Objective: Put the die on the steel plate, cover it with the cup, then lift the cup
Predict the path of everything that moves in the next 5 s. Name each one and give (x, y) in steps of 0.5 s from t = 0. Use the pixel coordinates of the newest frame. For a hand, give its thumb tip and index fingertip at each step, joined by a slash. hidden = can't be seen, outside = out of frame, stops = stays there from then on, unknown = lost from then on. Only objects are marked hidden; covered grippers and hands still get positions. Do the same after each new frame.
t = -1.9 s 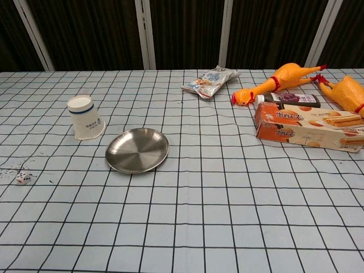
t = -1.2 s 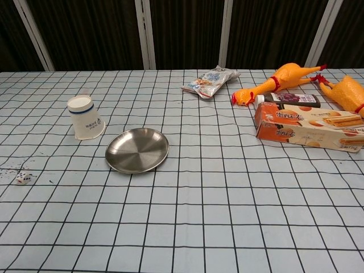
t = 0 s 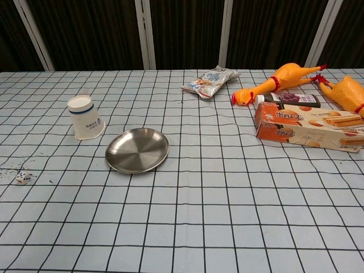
white die: (23, 179) (23, 179) (23, 179) (23, 179) (23, 179) (23, 178) (24, 178) (25, 177) (63, 169) (112, 159) (138, 149)
five-fingered robot hand: outside outside (6, 182)/(23, 159) (12, 186)/(27, 166) (17, 187)/(29, 171) (20, 183)/(28, 173) (22, 183)/(30, 173) (24, 182)/(31, 172) (61, 175)/(69, 166) (110, 164)/(118, 155) (136, 153)/(143, 144)

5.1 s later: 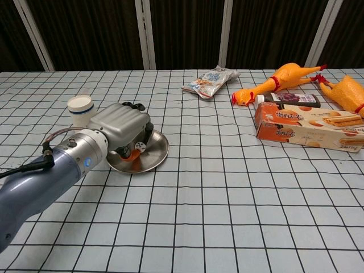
white paper cup: (86, 118) (86, 118) (86, 118) (86, 118) (86, 118) (86, 118) (86, 118) (86, 118) (89, 117) (94, 114) (113, 108)
five-fingered robot hand: (138, 152)/(145, 143) (137, 150)/(148, 134) (134, 148)/(151, 114) (106, 111)/(117, 77) (81, 111)/(90, 76) (81, 114)/(90, 71) (78, 110)/(85, 77) (79, 117)/(85, 92) (85, 115)/(90, 94) (90, 113)/(94, 91) (108, 105)/(111, 82)

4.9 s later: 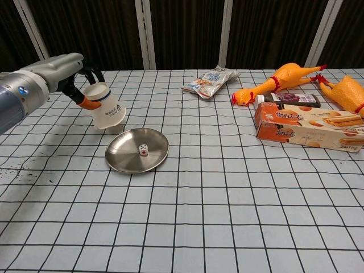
white paper cup: (105, 107) (145, 110) (140, 129) (147, 135) (149, 138) (148, 141) (147, 141) (140, 136) (149, 135) (153, 140) (141, 137)
round steel plate: (137, 150) (137, 150) (137, 150) (138, 150) (139, 150) (139, 151) (139, 151) (139, 151) (142, 150) stops
five-fingered robot hand: (100, 105)/(103, 82) (138, 105)/(146, 80) (135, 125)/(146, 101) (142, 132)/(152, 109) (143, 137)/(152, 114) (141, 140)/(150, 116) (141, 140)/(150, 116) (134, 136)/(146, 113) (143, 137)/(154, 114) (147, 141)/(157, 118) (135, 138)/(144, 115)

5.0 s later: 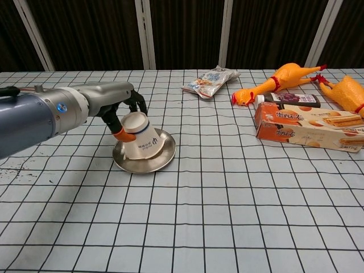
white paper cup: (141, 137) (142, 134) (163, 150) (147, 142) (154, 143) (152, 141) (148, 139) (152, 141) (152, 142) (153, 132) (139, 110)
round steel plate: (144, 151) (144, 150) (156, 160) (153, 157) (153, 156) (153, 157) (150, 156) (152, 157) (154, 160) (149, 159) (154, 160)
five-fingered robot hand: (135, 138)/(144, 115) (138, 138)/(149, 115) (161, 151)/(170, 126) (145, 144)/(155, 121) (152, 146)/(163, 123) (149, 145)/(161, 121) (145, 143)/(158, 120) (150, 145)/(161, 123) (151, 145)/(161, 122) (152, 136)/(161, 113) (136, 112)/(144, 88)

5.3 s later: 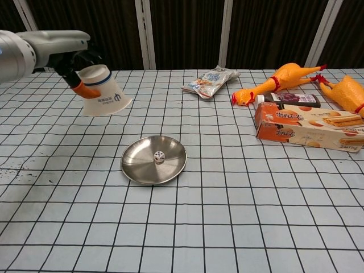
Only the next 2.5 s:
white paper cup: (103, 92) (67, 110) (65, 120) (69, 126) stops
five-fingered robot hand: (100, 93)/(106, 69) (65, 111)/(73, 92) (61, 122)/(70, 100) (65, 126)/(75, 99) (71, 117)/(85, 75) outside

